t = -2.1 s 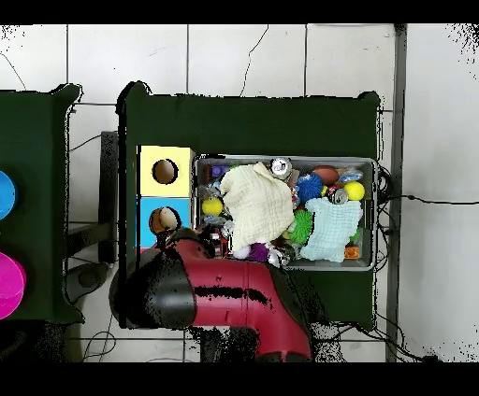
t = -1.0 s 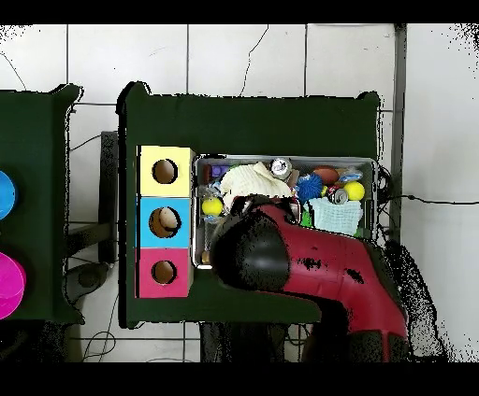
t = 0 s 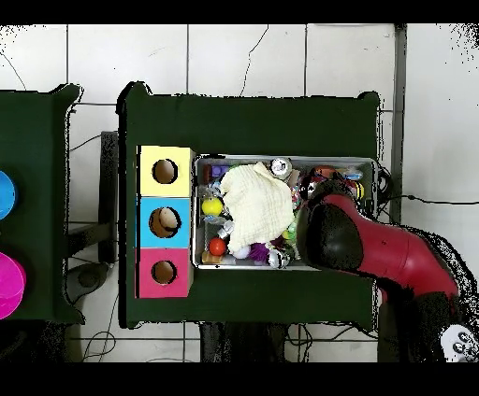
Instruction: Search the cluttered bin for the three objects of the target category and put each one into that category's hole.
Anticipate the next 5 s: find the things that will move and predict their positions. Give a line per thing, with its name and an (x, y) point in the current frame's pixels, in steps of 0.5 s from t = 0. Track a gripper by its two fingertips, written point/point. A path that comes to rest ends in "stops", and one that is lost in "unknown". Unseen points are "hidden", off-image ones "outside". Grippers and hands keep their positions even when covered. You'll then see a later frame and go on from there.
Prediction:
cream cloth: (257, 206) (257, 206) (257, 206) (257, 206) (257, 206) (257, 206) (257, 206) (254, 209) (254, 208) (251, 208) (243, 207)
gripper: (319, 168)/(337, 170) (295, 175)/(310, 175) (279, 168)/(293, 167) (279, 168)/(293, 167) (288, 165)/(303, 165) (302, 176)/(318, 177) (295, 196)/(310, 196) (291, 206)/(305, 207) (293, 198)/(307, 199) (284, 202)/(298, 204) (255, 200)/(269, 201)

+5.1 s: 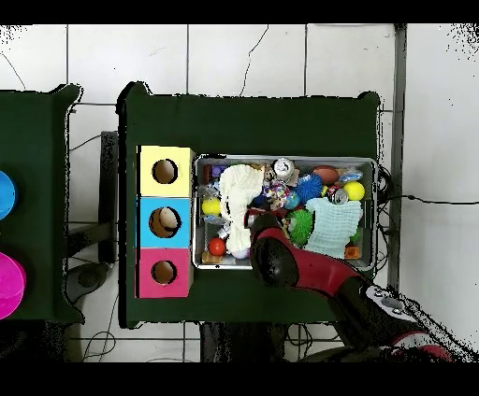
cream cloth: (241, 207) (235, 205) (231, 204) (231, 203) (234, 202) (238, 203) (241, 205) (242, 206) (243, 206) (241, 206) (239, 206)
gripper: (252, 200)/(266, 200) (240, 194)/(254, 194) (242, 192)/(256, 192) (236, 197)/(252, 196) (247, 188)/(263, 188) (266, 186)/(281, 187) (282, 197)/(296, 199) (290, 203)/(304, 205) (286, 201)/(300, 203) (278, 196)/(292, 197) (267, 189)/(281, 189)

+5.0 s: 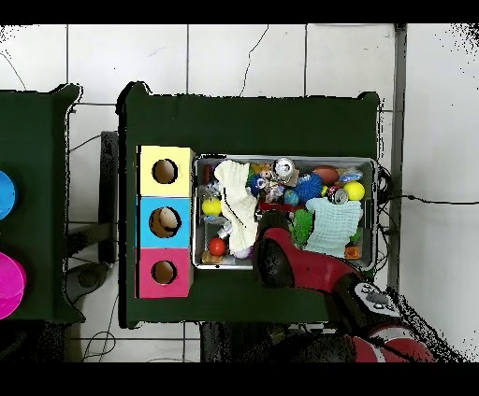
multicolored patterned packet: (271, 192) (266, 191) (263, 188) (254, 172) (228, 189) (191, 195) (161, 182) (156, 166) (168, 156) (176, 158) (167, 162)
gripper: (266, 189)/(280, 189) (265, 187)/(271, 187) (265, 185)/(265, 185) (252, 174)/(252, 174) (225, 200)/(225, 200) (181, 203)/(181, 203) (158, 188)/(158, 188) (156, 167)/(156, 167) (172, 159)/(172, 159) (180, 164)/(180, 164) (163, 170)/(163, 170)

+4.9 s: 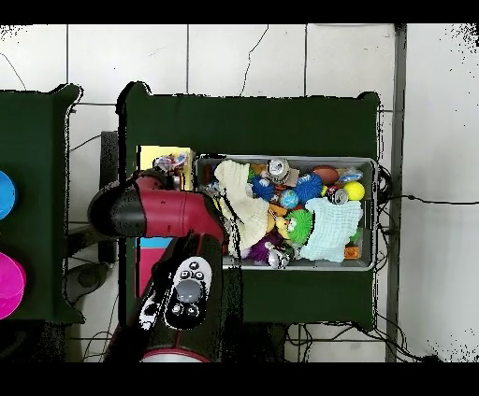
multicolored patterned packet: (171, 161) (154, 164) (155, 163) (161, 164) (166, 166) (165, 169) (165, 170) (164, 170) (163, 170) (163, 168) (164, 166)
gripper: (169, 169)/(169, 169) (151, 172)/(151, 172) (152, 170)/(152, 170) (164, 168)/(164, 168) (175, 171)/(175, 171) (176, 168)/(176, 168) (174, 164)/(174, 164) (171, 165)/(171, 165) (169, 159)/(169, 159) (172, 162)/(172, 162) (174, 169)/(174, 169)

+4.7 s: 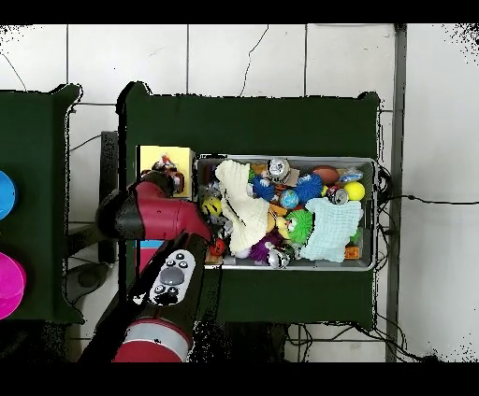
gripper: (174, 165)/(174, 165) (174, 170)/(174, 170) (171, 170)/(173, 171) (163, 168)/(178, 169) (161, 169)/(177, 170) (157, 165)/(172, 166) (158, 165)/(158, 165) (159, 164)/(159, 164) (167, 159)/(167, 159) (170, 162)/(170, 162) (171, 175)/(171, 175)

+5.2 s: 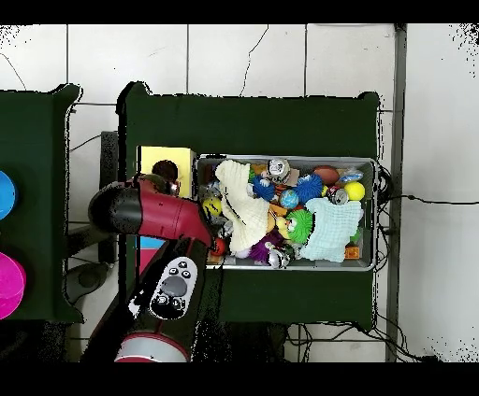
gripper: (168, 177)/(168, 177) (164, 177)/(164, 177) (160, 180)/(160, 180) (193, 174)/(193, 174) (228, 159)/(228, 159) (252, 158)/(252, 158) (257, 157)/(272, 163) (260, 150)/(275, 156) (257, 161)/(271, 167) (252, 174)/(265, 180) (249, 191)/(261, 198)

